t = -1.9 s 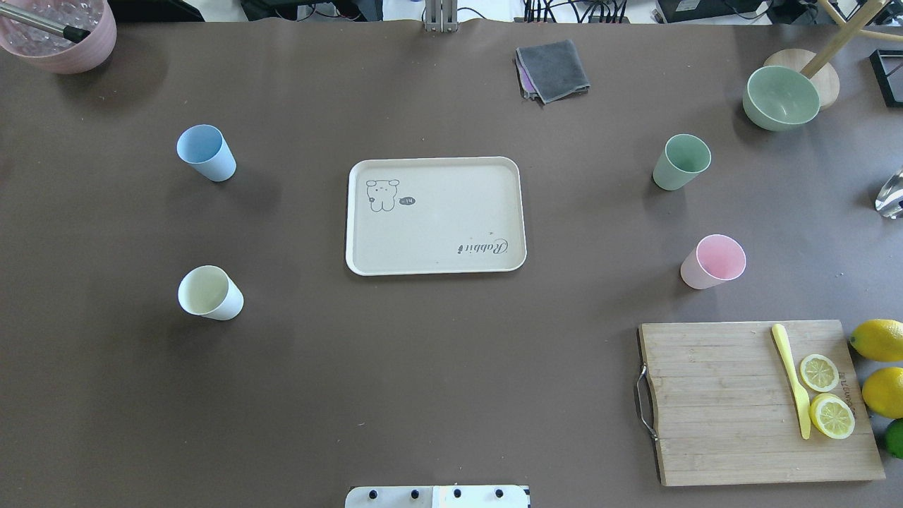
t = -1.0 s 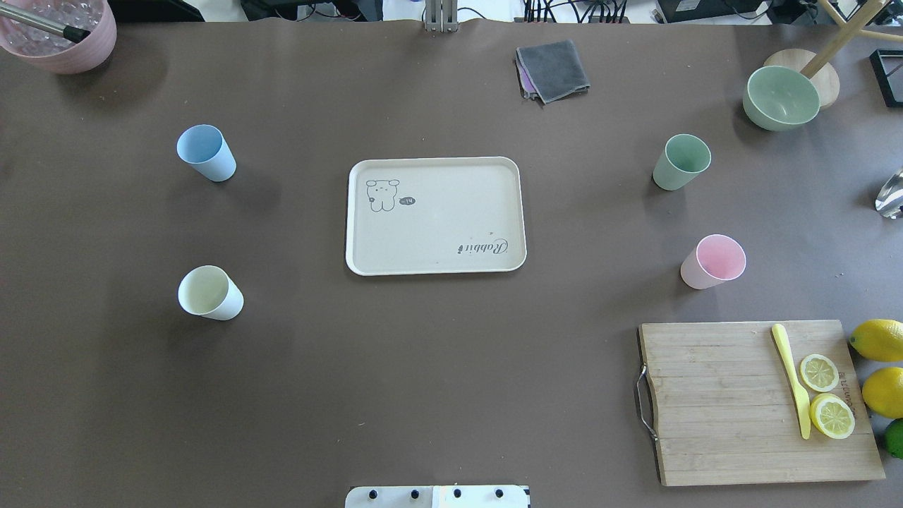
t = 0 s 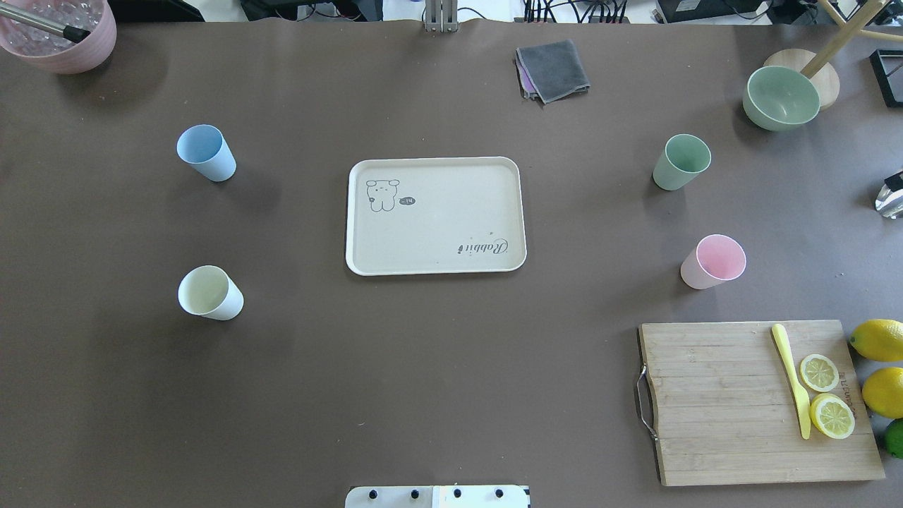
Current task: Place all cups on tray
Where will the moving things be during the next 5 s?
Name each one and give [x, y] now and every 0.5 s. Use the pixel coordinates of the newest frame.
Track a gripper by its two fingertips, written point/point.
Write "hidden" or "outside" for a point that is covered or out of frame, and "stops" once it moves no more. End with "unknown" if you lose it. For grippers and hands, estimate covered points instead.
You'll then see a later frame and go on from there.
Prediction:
pink cup: [713, 262] [713, 262] [713, 262] [713, 262] [709, 264] [674, 234] [623, 211] [566, 218] [516, 225] [492, 226] [491, 226]
cream cup: [210, 292] [210, 292] [210, 292] [210, 292] [210, 292] [210, 292] [215, 290] [237, 283] [279, 263] [358, 218] [376, 210]
robot's left gripper: outside outside [4, 205]/[56, 209] [18, 209]/[71, 213] [72, 246]/[125, 249] [139, 280]/[184, 285] [180, 280]/[213, 283] [215, 284]/[218, 284] [259, 262]/[260, 262] [338, 218]/[339, 218] [353, 201]/[361, 201]
robot's right gripper: [890, 185]/outside [790, 201]/[832, 187] [725, 236]/[766, 226] [718, 255]/[753, 246] [724, 260]/[731, 258] [693, 234]/[694, 234] [634, 205]/[636, 205] [566, 212]/[568, 212] [534, 227]/[535, 227] [511, 222]/[522, 222] [573, 170]/[618, 172]

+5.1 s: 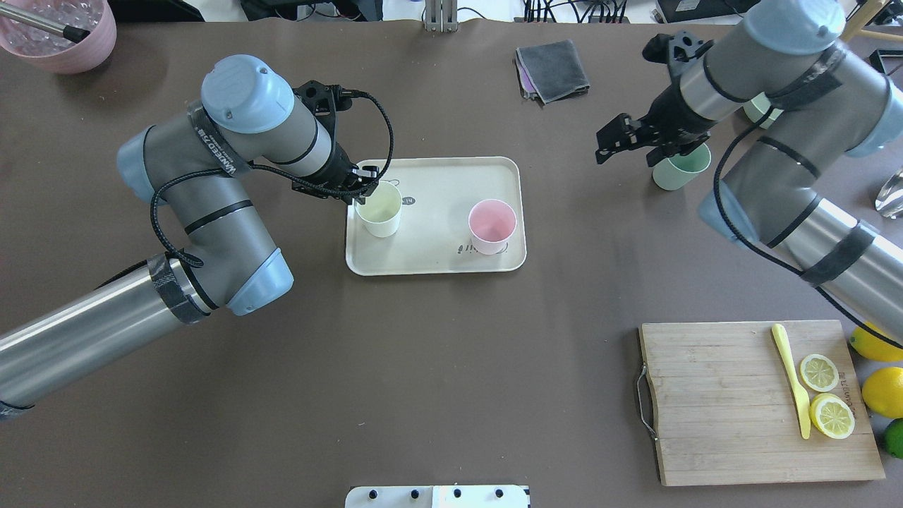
green cup: [681, 162] [681, 162] [680, 161] [656, 142] [624, 128] [548, 138] [504, 151] [493, 167] stops
blue cup: hidden hidden [206, 152] [206, 152] [206, 152] [205, 152] [233, 146] [290, 136] [360, 153] [379, 167] [379, 167]
robot's left gripper: [351, 200]/[363, 200] [310, 170]/[355, 166] [272, 142]/[322, 138] [183, 112]/[233, 116] [134, 121]/[183, 128] [148, 146]/[190, 152] [190, 150]/[197, 151] [275, 137]/[276, 137] [348, 154]/[349, 154] [356, 162]/[362, 161] [246, 134]/[290, 133]
robot's right gripper: [594, 162]/[641, 164] [671, 144]/[718, 143] [684, 149]/[729, 148] [694, 157]/[702, 157] [638, 124]/[640, 124] [548, 136]/[550, 136] [519, 159]/[521, 159] [510, 169]/[518, 170] [514, 151]/[554, 155] [612, 123]/[662, 127] [710, 113]/[760, 114]

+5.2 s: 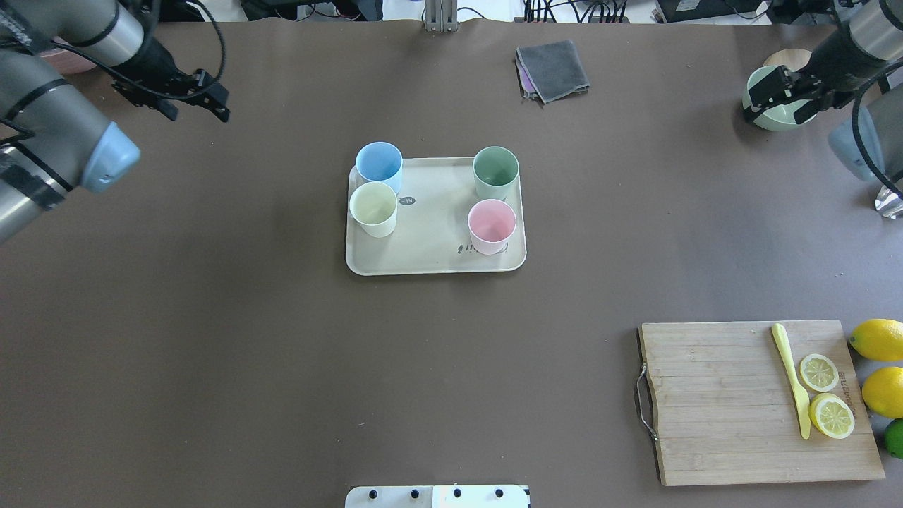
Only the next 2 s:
robot's left gripper: [183, 120]/[230, 122] [30, 113]/[77, 125] outside outside outside
robot's right gripper: [746, 117]/[795, 117] [810, 136]/[859, 131] [863, 148]/outside outside outside

